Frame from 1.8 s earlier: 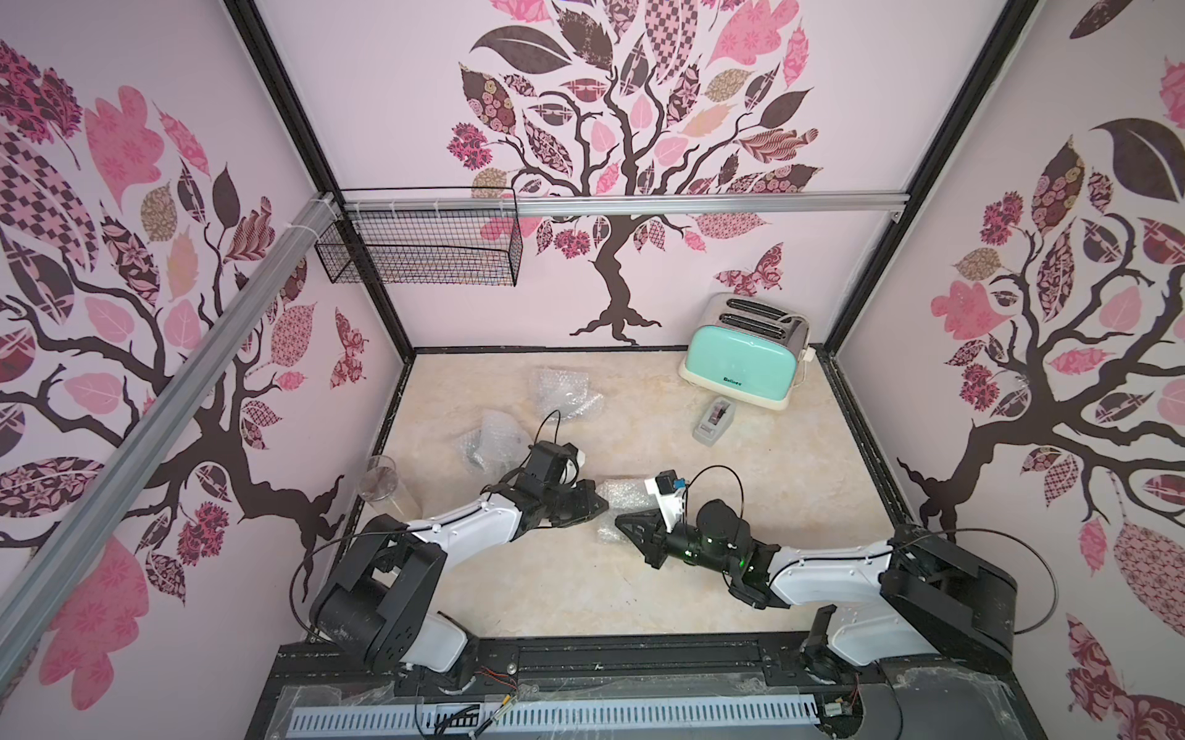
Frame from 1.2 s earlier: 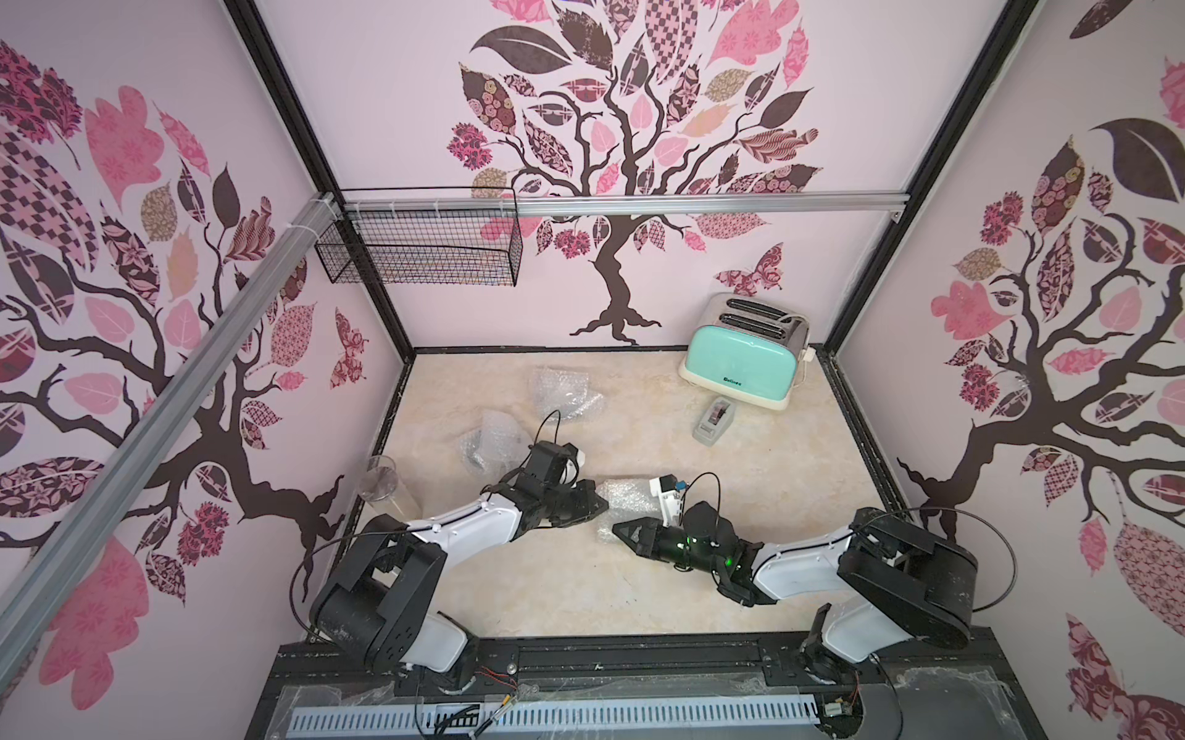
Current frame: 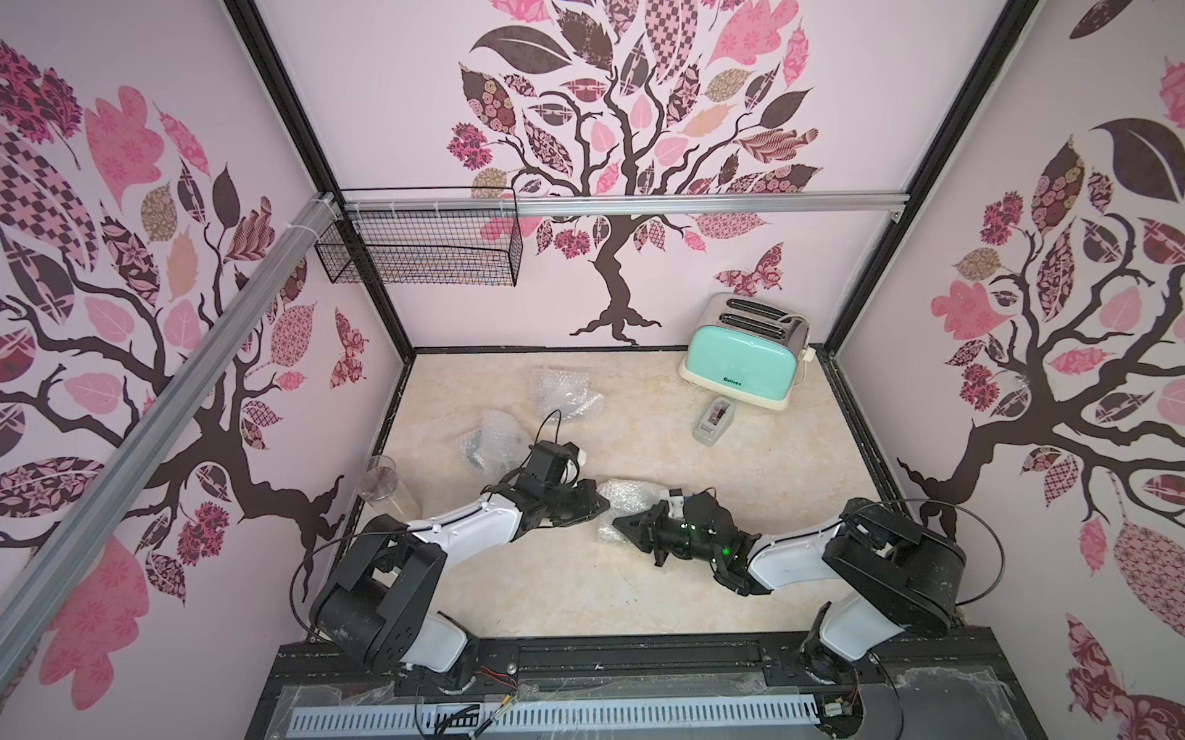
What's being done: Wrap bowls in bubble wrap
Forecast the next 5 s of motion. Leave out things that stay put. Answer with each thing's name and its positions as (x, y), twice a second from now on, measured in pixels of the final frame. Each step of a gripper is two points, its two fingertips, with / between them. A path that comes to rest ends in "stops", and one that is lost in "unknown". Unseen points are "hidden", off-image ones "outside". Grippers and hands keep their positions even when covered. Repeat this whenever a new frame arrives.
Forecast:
robot's right gripper: (614, 524)/(615, 525) (613, 523)/(613, 524) (618, 531)/(618, 532) (617, 532)/(618, 534) (616, 531)/(619, 538) (619, 529)/(626, 545) (618, 532)/(627, 547) (620, 531)/(633, 548) (615, 521)/(626, 531) (608, 530)/(610, 532) (614, 539)/(615, 541)

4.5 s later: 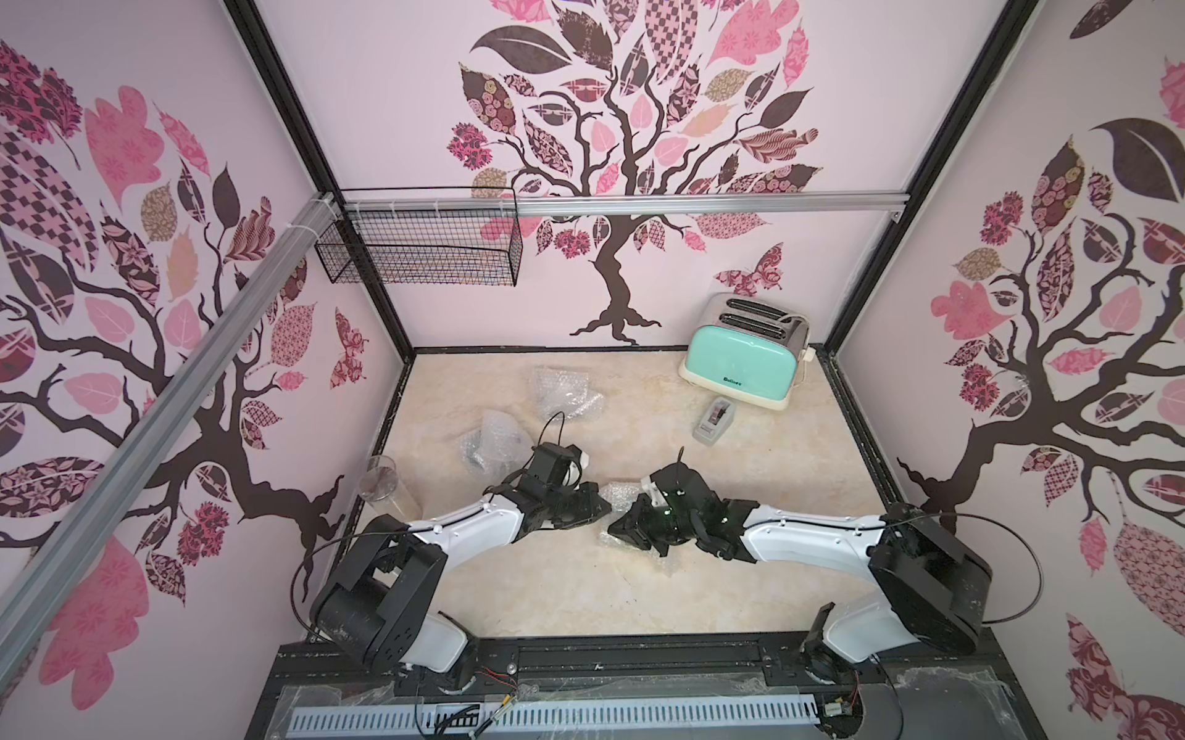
robot's left gripper: (608, 510)/(609, 509) (608, 510)/(609, 509) (604, 508)/(605, 508) (600, 509)/(601, 509) (600, 509)/(601, 509) (597, 509)/(602, 508) (581, 508)/(607, 498) (591, 523)/(617, 515) (603, 521)/(610, 518) stops

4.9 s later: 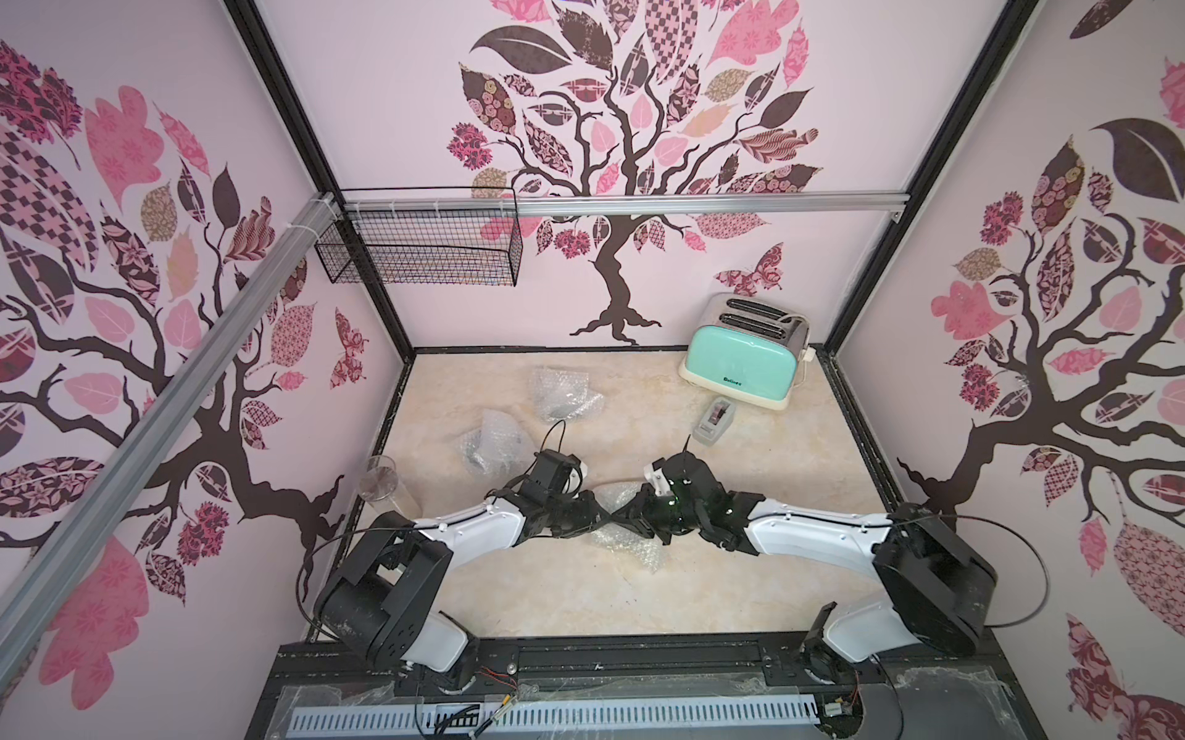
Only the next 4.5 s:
robot's left gripper: (603, 521)/(609, 519) (603, 521)/(609, 519) (603, 522)/(608, 520) (595, 519)/(613, 512) (551, 480)/(583, 473) (478, 463)/(514, 458) (429, 474)/(466, 461) (426, 469)/(462, 456) (441, 446)/(482, 437) (446, 447)/(490, 439)
robot's right gripper: (611, 519)/(612, 520) (612, 532)/(613, 532) (608, 541)/(609, 541) (612, 528)/(618, 528) (655, 467)/(672, 466) (751, 451)/(792, 459) (778, 451)/(819, 464) (767, 452)/(807, 461) (760, 438)/(805, 447) (760, 438)/(805, 447)

